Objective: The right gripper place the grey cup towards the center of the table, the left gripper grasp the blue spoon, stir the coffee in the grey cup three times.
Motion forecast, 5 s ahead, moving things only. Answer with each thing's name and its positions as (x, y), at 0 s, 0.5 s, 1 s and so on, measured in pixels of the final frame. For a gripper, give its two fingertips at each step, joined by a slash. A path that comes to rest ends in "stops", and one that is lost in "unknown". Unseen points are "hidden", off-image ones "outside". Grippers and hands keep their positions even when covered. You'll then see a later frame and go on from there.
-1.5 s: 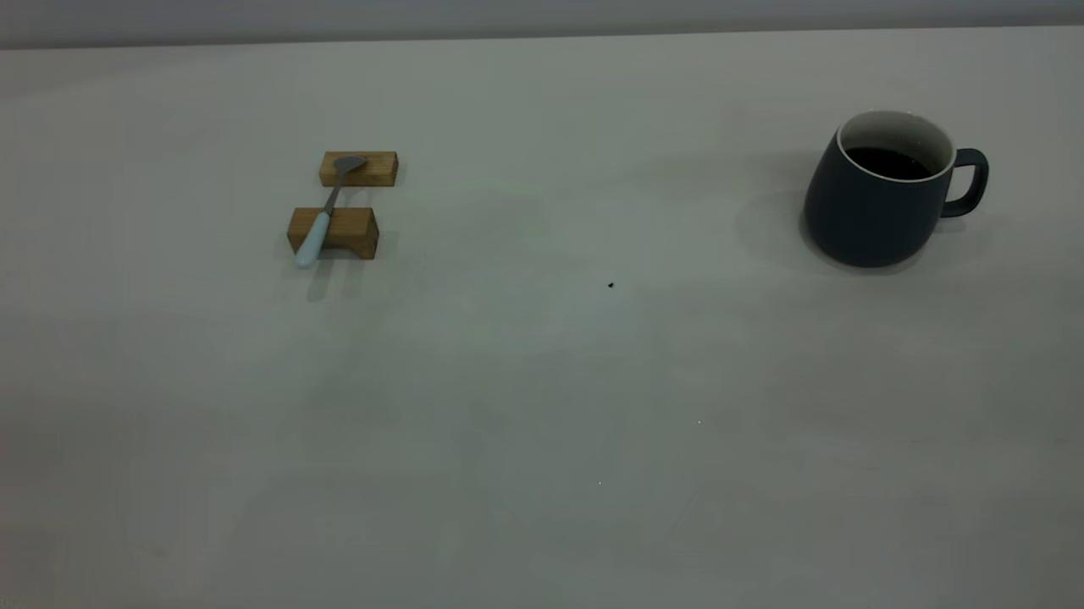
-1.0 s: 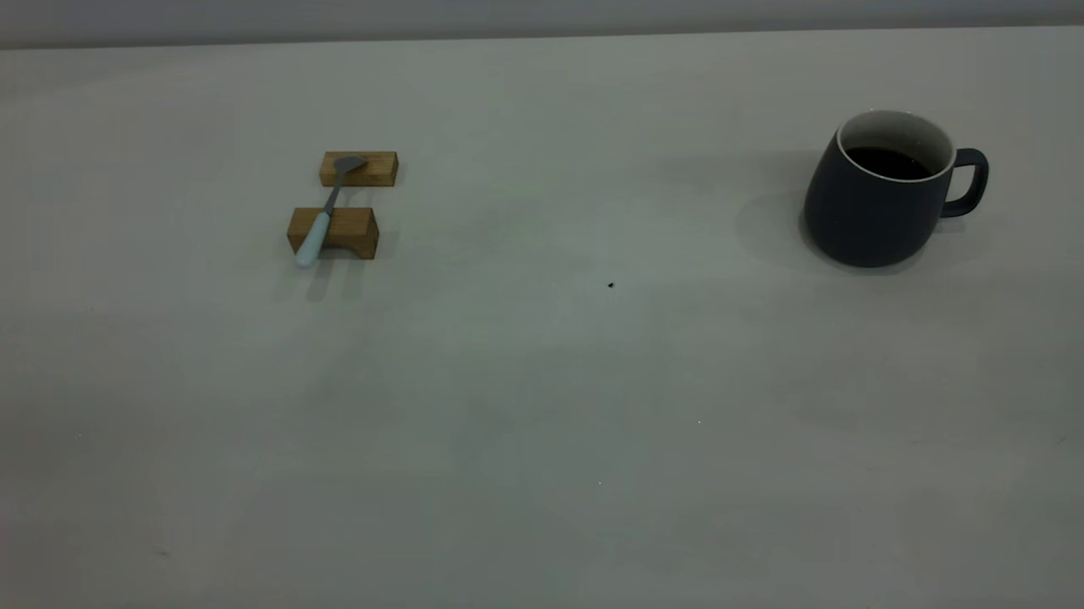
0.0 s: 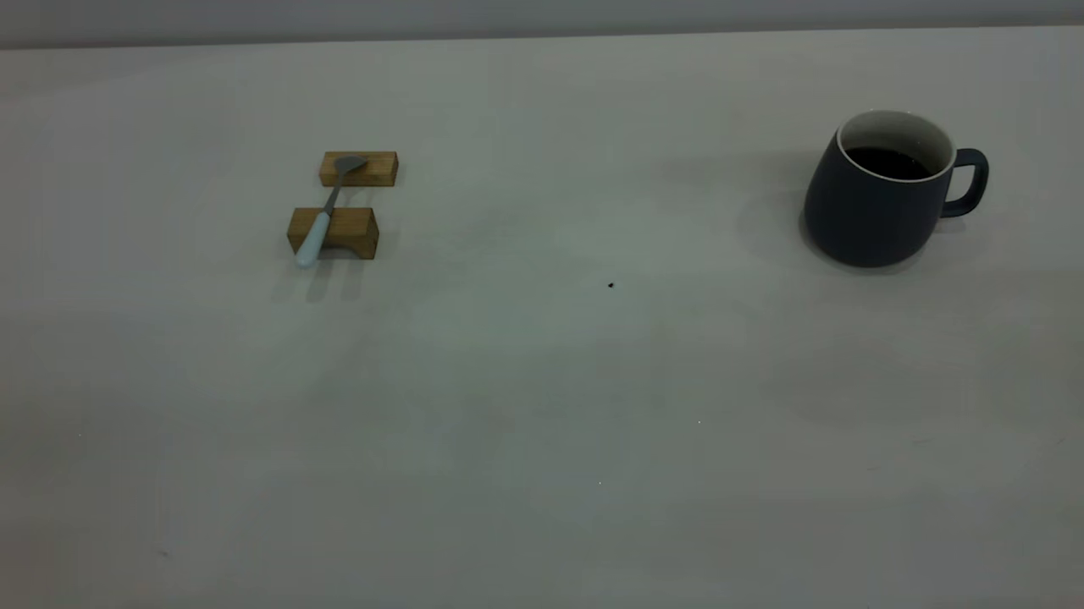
dark grey cup: (886, 189) (886, 189) (886, 189) (886, 189) (886, 189) (885, 189) (835, 185) (698, 210) (609, 217) stops
robot's right gripper: outside outside outside (1039, 184)/(1059, 114) (1000, 200)/(1005, 135) (972, 214)/(969, 157) (927, 200)/(926, 185) (770, 230)/(771, 214) (677, 228)/(681, 211) (677, 229)/(682, 213) (670, 236)/(682, 200)

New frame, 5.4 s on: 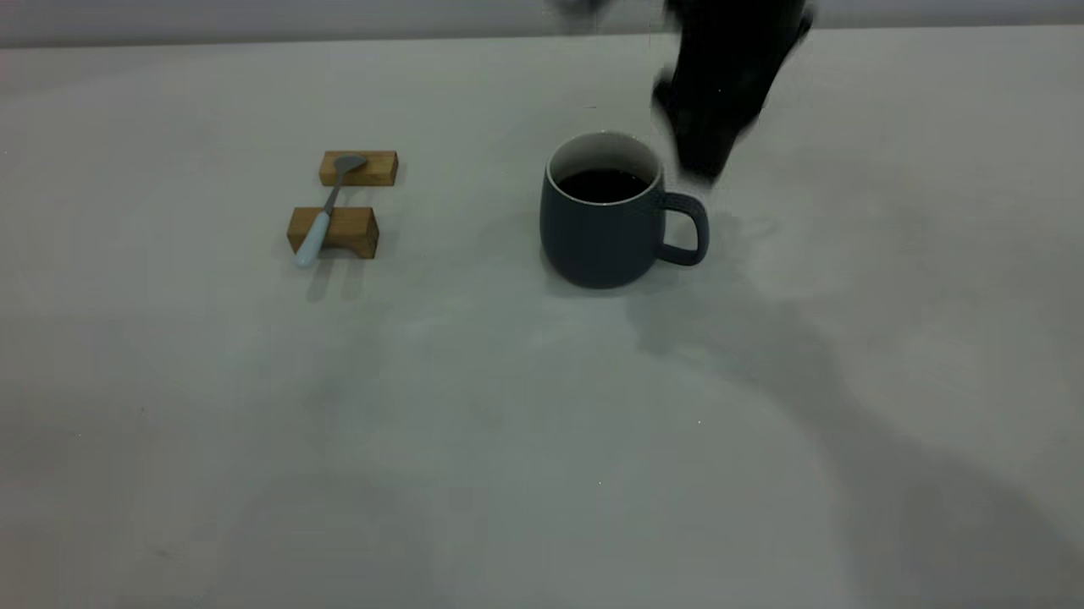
robot's left gripper: outside outside outside outside outside outside outside outside (171, 163)/(260, 155) (268, 244)/(338, 242) (302, 278)/(344, 275)
robot's right gripper: (694, 178)/(732, 112) outside outside outside outside outside outside stops

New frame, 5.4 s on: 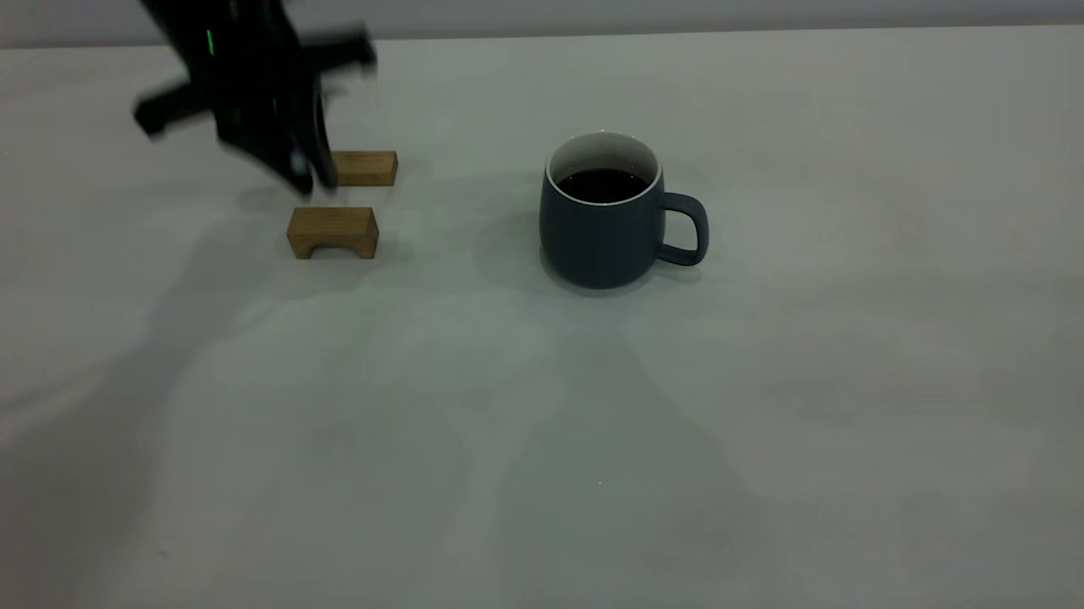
blue-handled spoon: (310, 132) (458, 51) (571, 41) (611, 116) (609, 140) (598, 140) (609, 162) (621, 147) (603, 155) (604, 160) (635, 155)
robot's left gripper: (313, 191)/(331, 186) outside outside (663, 59)/(660, 47) (696, 74)/(695, 61) (667, 77)/(665, 62) (674, 95)/(674, 82) (651, 69)/(650, 54) (678, 115)/(679, 100) (637, 135)/(643, 96) (427, 120)/(481, 75)

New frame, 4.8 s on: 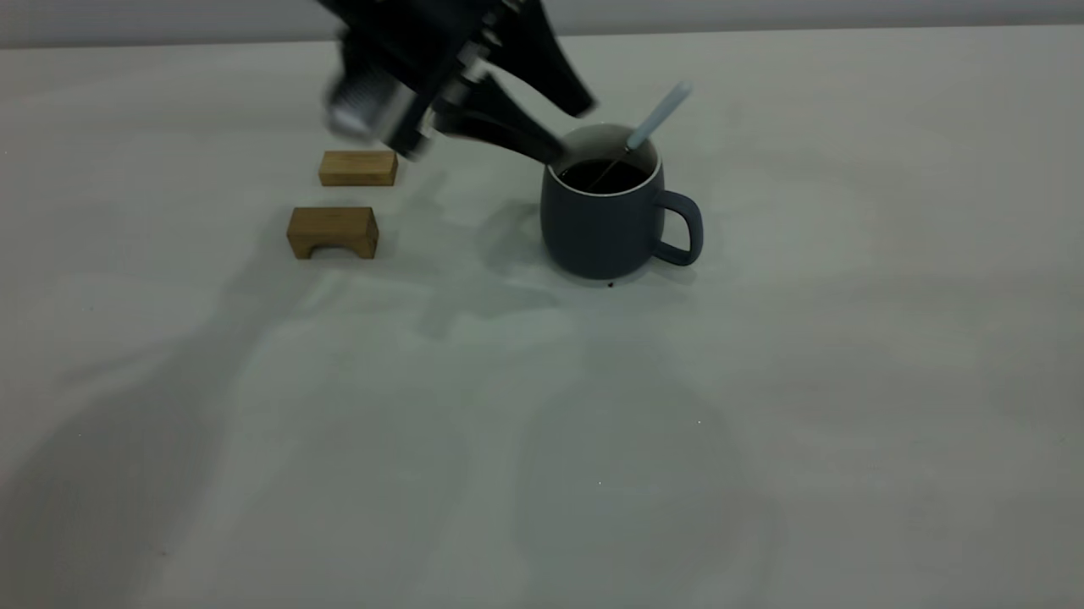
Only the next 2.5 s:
blue-handled spoon: (632, 145) (639, 169) stops
robot's left gripper: (558, 163)/(588, 112) outside outside outside outside outside

